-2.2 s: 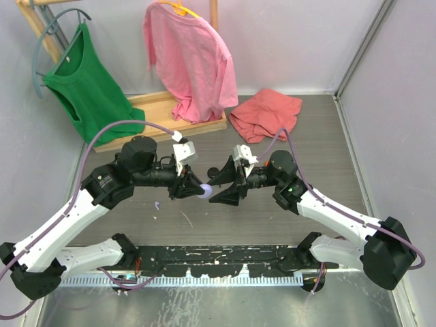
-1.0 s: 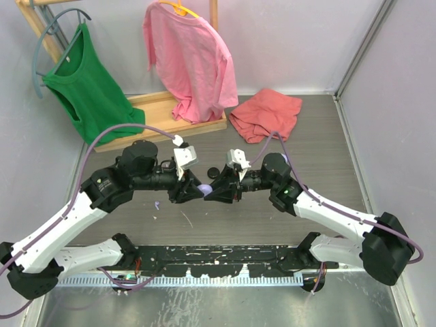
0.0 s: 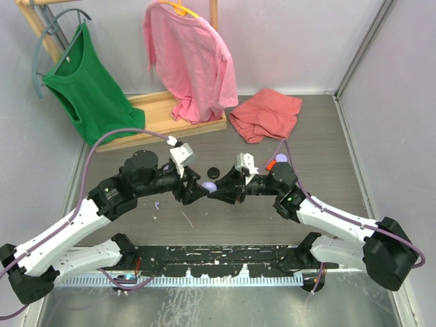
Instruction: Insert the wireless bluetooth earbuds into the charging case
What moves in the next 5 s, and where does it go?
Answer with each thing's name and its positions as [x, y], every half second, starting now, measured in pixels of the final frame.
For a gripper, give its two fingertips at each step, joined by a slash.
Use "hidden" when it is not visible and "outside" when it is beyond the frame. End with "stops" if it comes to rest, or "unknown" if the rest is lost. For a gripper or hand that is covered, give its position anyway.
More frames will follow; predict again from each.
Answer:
purple charging case: [209, 188] [209, 188] [211, 187] [215, 185] [219, 182] [221, 180] [221, 179] [221, 179] [221, 179] stops
purple earbud: [157, 205] [157, 205] [157, 205] [157, 205] [157, 205] [157, 205] [159, 204] [164, 199] [174, 185] hidden [213, 168]
robot's left gripper: [200, 177]/[209, 190] [196, 171]/[207, 183] [191, 166]/[205, 179] [160, 179]/[183, 181] [145, 199]/[164, 195] [151, 205]/[159, 204] [157, 203]/[160, 203] [162, 196]/[165, 195] [174, 179]/[177, 179] [196, 175]/[199, 176] [211, 167]/[213, 169]
robot's right gripper: [207, 195]/[208, 189] [209, 197]/[209, 190] [210, 197]/[210, 191] [215, 194]/[216, 188] [218, 190]/[220, 184] [220, 188]/[222, 182] [220, 187]/[223, 182] [220, 187]/[223, 182] [219, 187]/[222, 182] [218, 185]/[221, 179] [217, 184]/[220, 178]

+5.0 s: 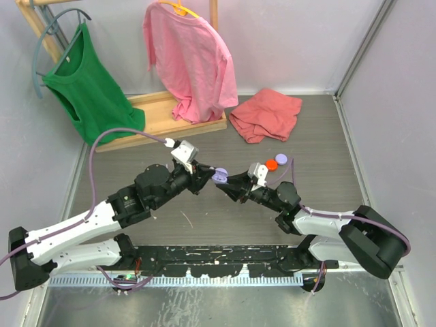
purple earbud: [213, 168] [219, 173] [219, 174] [218, 175] [217, 177] [217, 177] [218, 176] [219, 175] [220, 175] [220, 176] [221, 179]
robot's left gripper: [211, 168]/[214, 170] [219, 171]/[221, 174] [218, 171]/[220, 174] [218, 173]/[220, 176] [217, 175]/[222, 181] [212, 172]/[221, 185] [202, 165]/[220, 181] [202, 166]/[222, 180] [192, 162]/[213, 174] [182, 161]/[204, 170] [158, 164]/[179, 162]

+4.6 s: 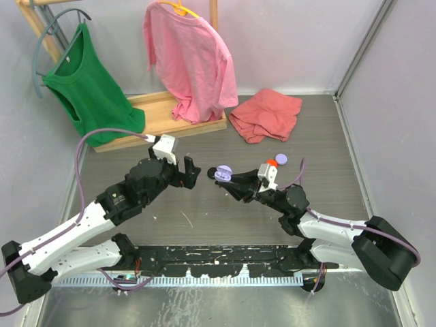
robot's left gripper: [177, 160]/[199, 167] [158, 165]/[178, 164] [163, 163]/[176, 162] [166, 165]/[174, 165] [172, 168]/[176, 168] [168, 171]/[175, 171] [163, 167]/[171, 166] [164, 168]/[170, 168] [166, 169]/[169, 169] [171, 170]/[174, 170] [179, 162]/[182, 162]

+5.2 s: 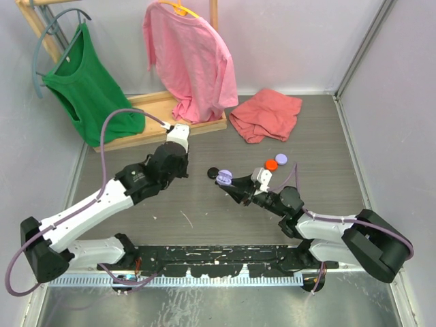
robot's left gripper: [184, 160]/[187, 161] [206, 165]/[209, 166] [223, 165]/[226, 167] [226, 168]/[228, 170] [226, 169]/[229, 171] [226, 171]/[229, 173] [225, 172]/[228, 175] [224, 173]/[230, 179] [212, 167]/[228, 179] [196, 159]/[215, 170] [200, 164]/[218, 175]

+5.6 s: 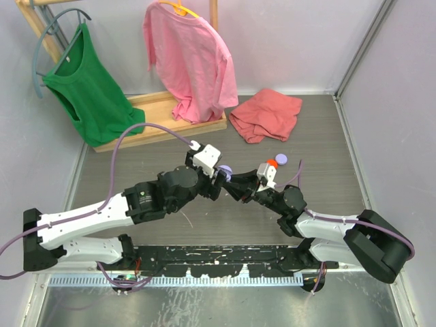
purple charging case: [224, 173] [222, 175] [220, 178] [219, 180] [217, 183] [214, 187] [215, 186] [214, 186] [216, 188] [232, 179] [265, 170]
purple earbud: hidden hidden [217, 180] [215, 183] [214, 185] [211, 189] [211, 188] [211, 187] hidden hidden hidden
purple earbud: [228, 177] [225, 179] [223, 181] [222, 184] [221, 186] [218, 189] [218, 188] [218, 187] hidden hidden hidden
robot's left gripper: [209, 166]/[226, 178] [209, 163]/[228, 176] [202, 163]/[218, 172] [217, 173]/[228, 178] [221, 174]/[228, 178] [217, 170]/[223, 175] [213, 174]/[222, 178] [219, 177]/[224, 180] [217, 175]/[222, 179] [176, 170]/[197, 175] [141, 168]/[167, 172]
robot's right gripper: [219, 181]/[222, 175] [219, 182]/[222, 176] [217, 186]/[219, 180] [215, 188]/[217, 182] [214, 190]/[215, 184] [212, 195]/[213, 190] [213, 193]/[214, 187] [212, 191]/[213, 185] [211, 197]/[212, 191] [222, 189]/[225, 186] [260, 175]/[264, 176]

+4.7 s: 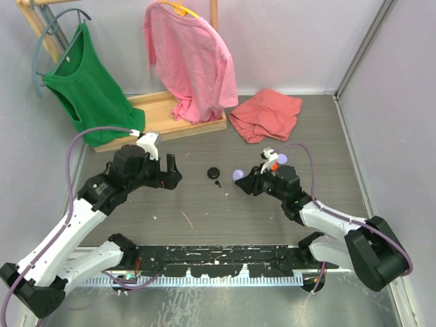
purple charging case: [238, 176] [272, 172] [281, 175] hidden hidden hidden [283, 174] stops
robot's left gripper: [157, 171]/[181, 175] [134, 168]/[161, 171] [123, 172]/[149, 169] [123, 173]/[149, 170] [123, 174]/[149, 170] [124, 174]/[150, 171] [125, 174]/[150, 172] [126, 175]/[151, 172] [136, 175]/[160, 173] [156, 182]/[175, 177] [174, 184]/[184, 178]
robot's right gripper: [236, 182]/[240, 180] [273, 176]/[276, 178] [276, 174]/[280, 177] [272, 172]/[281, 181] [255, 178]/[269, 184] [222, 180]/[242, 174] [207, 178]/[226, 169] [208, 178]/[222, 171] [209, 178]/[220, 173] [201, 181]/[212, 174] [196, 187]/[205, 177]

